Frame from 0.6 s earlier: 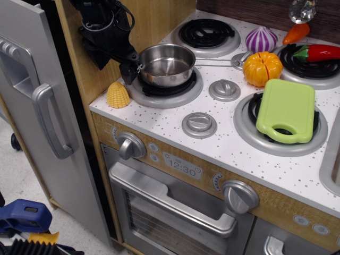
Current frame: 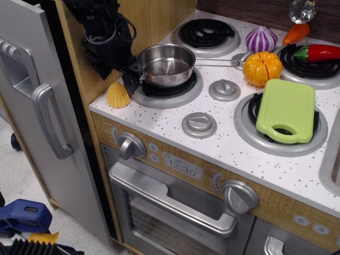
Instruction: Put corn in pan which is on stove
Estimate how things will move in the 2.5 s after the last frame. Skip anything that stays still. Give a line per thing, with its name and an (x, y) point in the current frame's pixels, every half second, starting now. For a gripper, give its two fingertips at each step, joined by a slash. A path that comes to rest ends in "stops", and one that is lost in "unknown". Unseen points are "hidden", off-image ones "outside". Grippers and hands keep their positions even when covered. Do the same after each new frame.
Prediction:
yellow toy corn: (118, 95) (119, 96) (119, 97) (116, 85) (135, 57) (156, 50)
black robot gripper: (104, 79)/(131, 94) (109, 92)/(133, 105) (110, 97)/(131, 107) (108, 85)/(128, 95) (127, 57)/(146, 67) (147, 49)/(166, 60)

